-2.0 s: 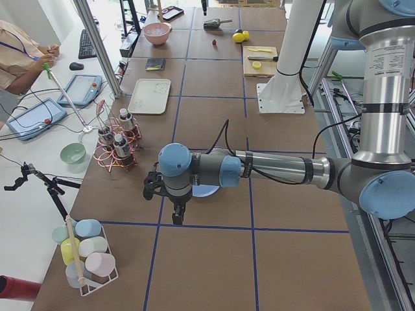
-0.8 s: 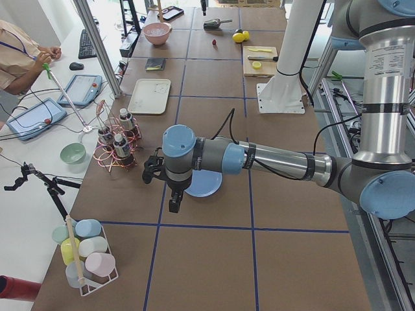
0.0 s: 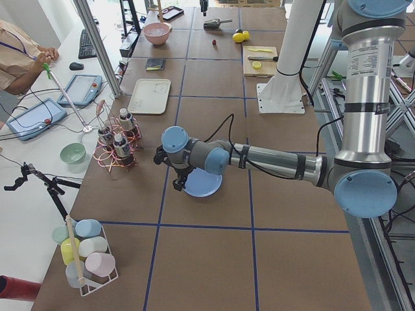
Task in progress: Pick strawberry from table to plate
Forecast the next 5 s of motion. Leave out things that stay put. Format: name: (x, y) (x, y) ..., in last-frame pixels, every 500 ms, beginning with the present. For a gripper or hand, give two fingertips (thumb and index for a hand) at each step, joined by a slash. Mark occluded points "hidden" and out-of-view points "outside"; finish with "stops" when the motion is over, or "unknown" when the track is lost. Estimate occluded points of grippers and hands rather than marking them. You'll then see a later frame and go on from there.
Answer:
blue plate: (202, 182) (202, 179) (202, 176) (202, 175) (202, 174) (202, 174) (201, 172) (199, 166) (198, 160) (199, 136) (202, 100)
robot's left gripper: (184, 188)/(194, 170) (184, 197)/(192, 179) (185, 201)/(192, 183) (187, 203)/(194, 187) (190, 202)/(195, 189) (190, 200)/(195, 189) (190, 199)/(195, 189) (191, 198)/(195, 190) (191, 187)/(192, 187) (187, 155)/(188, 154) (198, 117)/(198, 116)

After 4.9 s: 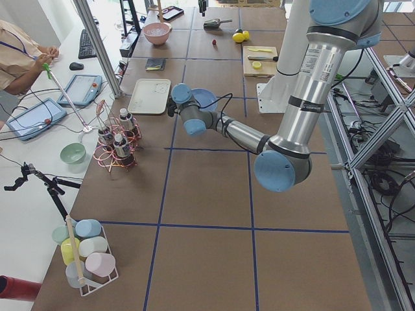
blue plate: (202, 100) (205, 97) (209, 95) stops
hand on the left: (49, 54)/(53, 57) (49, 54)/(54, 57) (50, 54)/(54, 56) (50, 54)/(55, 57) outside outside outside (25, 95)/(24, 99) (24, 96)/(23, 100) (23, 98)/(22, 102) (22, 99)/(21, 104)
robot's left gripper: (197, 121)/(197, 120) (208, 103)/(208, 102) (209, 105)/(209, 104) (209, 107)/(209, 106) (208, 110)/(209, 104) (204, 105)/(205, 93) (202, 100)/(203, 88) stops
robot's right gripper: (203, 19)/(200, 16) (203, 19)/(200, 16) (203, 20)/(200, 16) (203, 20)/(200, 16) (203, 21)/(200, 18) (203, 24)/(200, 21) (203, 35)/(202, 31) (210, 43)/(208, 39) (212, 46)/(210, 41) (213, 48)/(211, 43) (212, 47)/(211, 45)

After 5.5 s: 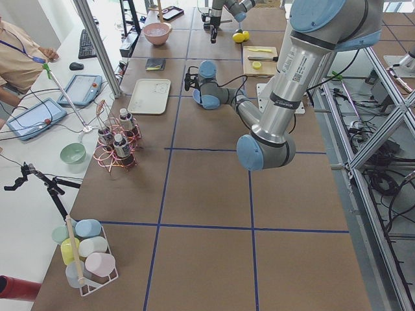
hand on the left: (21, 101)/(19, 106) (21, 100)/(19, 105) (20, 100)/(19, 104) (20, 99)/(19, 103) (23, 89)/(23, 93) (26, 78)/(27, 82) (32, 70)/(34, 73) (40, 63)/(43, 67) (48, 57)/(53, 60) (52, 52)/(57, 54) (51, 48)/(57, 49)
hand on the right: (52, 52)/(56, 56) (52, 52)/(56, 56) (52, 52)/(56, 56) (52, 52)/(56, 56) (52, 51)/(56, 55) (52, 50)/(56, 54) (53, 49)/(58, 52) (54, 48)/(60, 50) (55, 48)/(62, 48) (52, 46)/(60, 45) (47, 43)/(54, 43)
robot's left gripper: (202, 101)/(203, 89) (201, 100)/(202, 87) (193, 106)/(195, 93) (186, 124)/(191, 111) (184, 129)/(189, 115) (184, 129)/(189, 115) (184, 129)/(189, 115) (184, 130)/(189, 116) (184, 130)/(189, 116) (184, 130)/(189, 116) (185, 137)/(190, 123)
robot's right gripper: (211, 46)/(211, 44) (203, 51)/(204, 50) (201, 70)/(202, 69) (202, 89)/(204, 87) (206, 97)/(207, 95) (206, 97)/(207, 95) (204, 97)/(206, 95) (204, 97)/(206, 95) (204, 98)/(206, 95) (203, 97)/(207, 93) (202, 81)/(206, 77)

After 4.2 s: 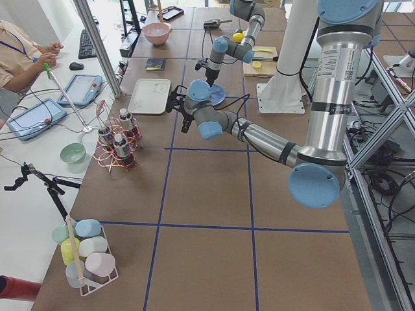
hand on the left: (52, 54)/(57, 56) (51, 50)/(57, 52) (52, 48)/(58, 49) (56, 50)/(62, 52) (59, 53)/(66, 55) (66, 56)/(73, 59) (73, 59)/(80, 63) (75, 60)/(82, 65) stops
hand on the right: (55, 47)/(63, 47) (50, 44)/(57, 44) (46, 40)/(52, 39) (44, 32)/(50, 29) (43, 26)/(48, 21) (51, 35)/(57, 32) (59, 43)/(65, 42) (64, 48)/(69, 48) stops
robot's left gripper: (184, 130)/(189, 116) (184, 131)/(189, 117) (183, 149)/(190, 135) (174, 182)/(185, 168) (166, 209)/(181, 193) (162, 214)/(176, 194) (168, 212)/(175, 189) (170, 214)/(179, 191) stops
robot's right gripper: (204, 98)/(207, 93) (202, 93)/(206, 88) (203, 68)/(206, 63) (201, 40)/(201, 35) (202, 19)/(200, 13) (205, 10)/(203, 5) stops

